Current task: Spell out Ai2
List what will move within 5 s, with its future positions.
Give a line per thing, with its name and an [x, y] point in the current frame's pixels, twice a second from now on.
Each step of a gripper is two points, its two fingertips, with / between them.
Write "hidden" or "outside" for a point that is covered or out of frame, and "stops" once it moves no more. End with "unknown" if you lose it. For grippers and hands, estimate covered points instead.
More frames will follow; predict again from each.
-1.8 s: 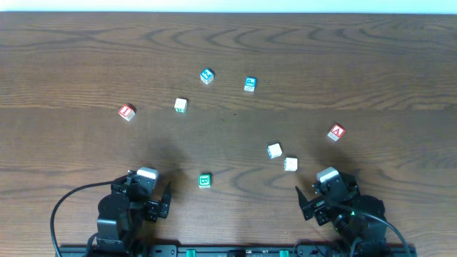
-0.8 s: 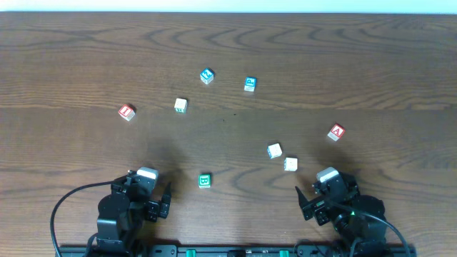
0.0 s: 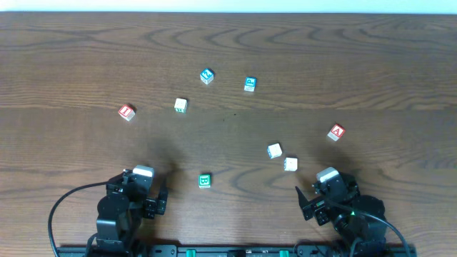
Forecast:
robot's left gripper: [129, 171]/[163, 179] [143, 160]/[176, 173] [137, 160]/[170, 163] [115, 136]/[152, 138] [84, 109]/[119, 118] [108, 101]/[133, 114] [109, 94]/[133, 108] [109, 94]/[133, 106] [115, 100]/[139, 111] [122, 104]/[139, 113] [122, 106]/[134, 112]

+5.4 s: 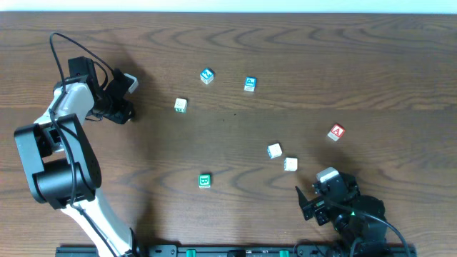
red letter I block: [126, 113] [127, 109] hidden hidden hidden [235, 114] hidden hidden hidden hidden [235, 111]
robot's left gripper: [123, 107]/[133, 112] [125, 104]/[132, 106] [181, 69]/[188, 71] [230, 88]/[238, 89] [237, 104]/[245, 105] [235, 109]/[243, 109] [235, 106]/[243, 106] [234, 108]/[242, 108] [231, 111]/[244, 111] [227, 108]/[249, 110] [215, 68]/[234, 67]

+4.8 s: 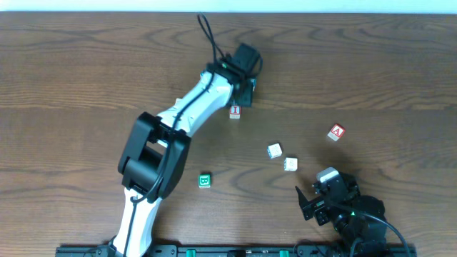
robot's left gripper: [226, 95]/[246, 96] [199, 63]/[216, 57] [202, 80]/[217, 70] [203, 79]/[215, 66] [207, 79]/[215, 69] [207, 76]/[212, 70] [205, 77]/[211, 71] [227, 64]/[235, 62] [244, 88]/[252, 88] [243, 104]/[252, 104] [246, 109]/[254, 110]

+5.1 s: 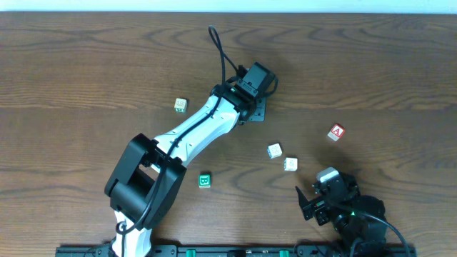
robot's left gripper: [247, 107]/[256, 108] [248, 111]/[256, 111] [249, 110]/[257, 111] [248, 111]/[256, 112] [247, 111]/[258, 112] [246, 111]/[259, 111] [248, 91]/[262, 93] [215, 49]/[234, 51] [142, 36]/[163, 34] [143, 36]/[167, 35] [131, 32]/[159, 33]
robot's right gripper: [298, 188]/[331, 170] [298, 188]/[331, 170] [298, 188]/[331, 170] [298, 188]/[331, 170] [298, 188]/[331, 170] [298, 188]/[331, 170] [298, 188]/[331, 170] [298, 188]/[331, 170] [298, 188]/[331, 170] [308, 152]/[346, 141] [336, 123]/[369, 135]

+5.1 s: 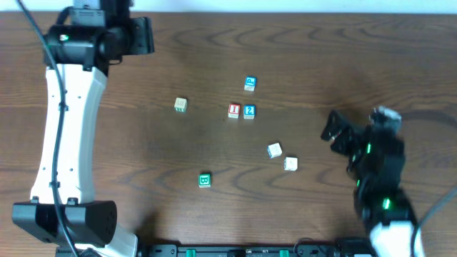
red letter A block: [336, 132] [336, 132] [336, 132] [336, 132] [335, 132] [334, 132] [331, 128] [328, 124] hidden hidden hidden
robot's left gripper: [122, 33]/[150, 32] [102, 33]/[130, 30] [103, 36]/[130, 33] [107, 38]/[133, 35] [107, 38]/[133, 35] [106, 38]/[133, 35] [106, 38]/[133, 35] [81, 40]/[109, 35] [46, 47]/[73, 39] stops
robot's right gripper: [333, 114]/[366, 127] [307, 85]/[336, 91] [314, 106]/[344, 122] [319, 118]/[347, 135] [320, 124]/[345, 138] [326, 128]/[337, 135] [327, 128]/[335, 133] [303, 89]/[311, 92] [215, 93]/[223, 92] [213, 109]/[221, 107] [213, 106]/[222, 105]

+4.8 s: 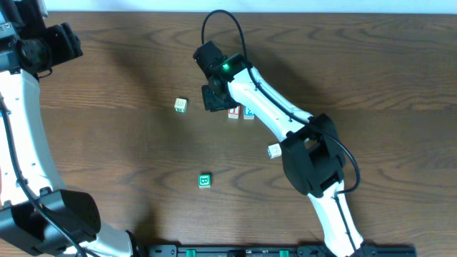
robot's left gripper: [48, 47]/[75, 38] [48, 46]/[75, 37] [48, 46]/[75, 37] [48, 46]/[75, 37] [48, 46]/[75, 37] [99, 43]/[100, 43] [196, 81]/[196, 81] [197, 98]/[198, 98] [202, 100]/[202, 100] [207, 108]/[207, 108] [205, 104]/[205, 104]
robot's right gripper: [215, 105]/[223, 104] [213, 111]/[221, 111] [215, 112]/[223, 111] [213, 112]/[226, 112] [208, 110]/[227, 110] [237, 82]/[237, 82] [286, 71]/[286, 71] [282, 99]/[282, 99] [268, 108]/[268, 108] [265, 107]/[265, 107] [260, 109]/[260, 109]

